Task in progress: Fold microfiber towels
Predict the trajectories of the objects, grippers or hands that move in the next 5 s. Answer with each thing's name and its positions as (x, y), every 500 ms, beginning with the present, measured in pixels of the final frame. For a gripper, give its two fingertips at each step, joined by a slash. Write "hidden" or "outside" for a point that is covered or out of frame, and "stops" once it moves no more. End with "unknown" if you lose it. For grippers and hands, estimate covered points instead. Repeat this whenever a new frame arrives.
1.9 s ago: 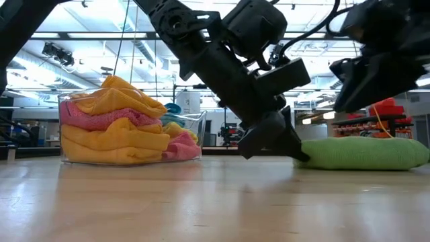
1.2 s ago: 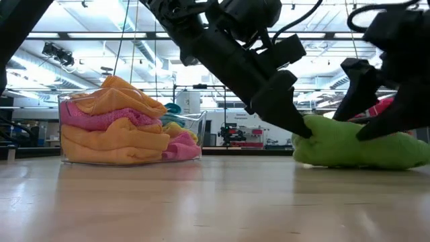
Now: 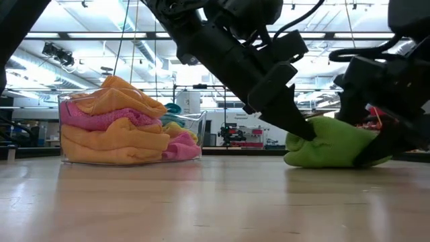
green microfiber towel: (337, 144) (337, 143) (329, 138) (331, 119) (329, 118) (292, 106) (204, 65) (153, 42) (143, 40) (146, 42) (139, 77)
robot's left gripper: (312, 136)/(312, 137) (312, 125)/(316, 127) (307, 102)/(327, 109) (300, 118)/(321, 132) (314, 108)/(324, 112) (290, 104)/(291, 104) (185, 67)/(185, 65) (141, 31)/(141, 29) (142, 36)/(142, 34) (149, 30)/(148, 27) (136, 73)/(136, 70)
robot's right gripper: (354, 163)/(331, 139) (348, 155)/(341, 148) (335, 143)/(334, 141) (326, 123)/(325, 122) (337, 119)/(334, 119) (357, 105)/(344, 106) (347, 82)/(338, 83) (345, 84)/(336, 84) (344, 83)/(336, 84) (343, 83)/(335, 84) (343, 93)/(335, 93)

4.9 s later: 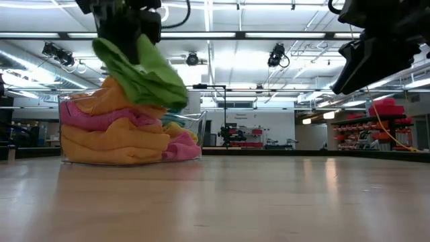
green microfiber towel: (141, 75) (125, 85) (116, 89) (127, 86) stops
robot's left gripper: (141, 67)/(141, 64) (116, 98)/(117, 96) (107, 116)/(106, 109) (123, 85)/(125, 81) (108, 95)/(108, 93) (133, 70)/(133, 68) (159, 27)/(157, 21) (154, 36)/(152, 32) (138, 38)/(138, 38) (125, 78)/(125, 77) (124, 87)/(122, 86)
robot's right gripper: (343, 93)/(335, 93) (341, 90)/(333, 90) (339, 88)/(331, 88) (339, 88)/(331, 88) (338, 87)/(330, 87) (340, 87)/(332, 87) (331, 22)/(326, 26) outside (350, 17)/(346, 19) (338, 47)/(335, 49) (336, 44)/(333, 46)

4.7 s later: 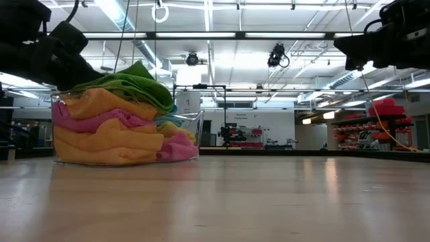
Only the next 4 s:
robot's left gripper: (122, 89)/(122, 88) (124, 87)/(122, 86) (124, 87)/(122, 86) (124, 87)/(122, 85) (129, 30)/(127, 25) (105, 12)/(99, 6) (105, 26)/(99, 21) stops

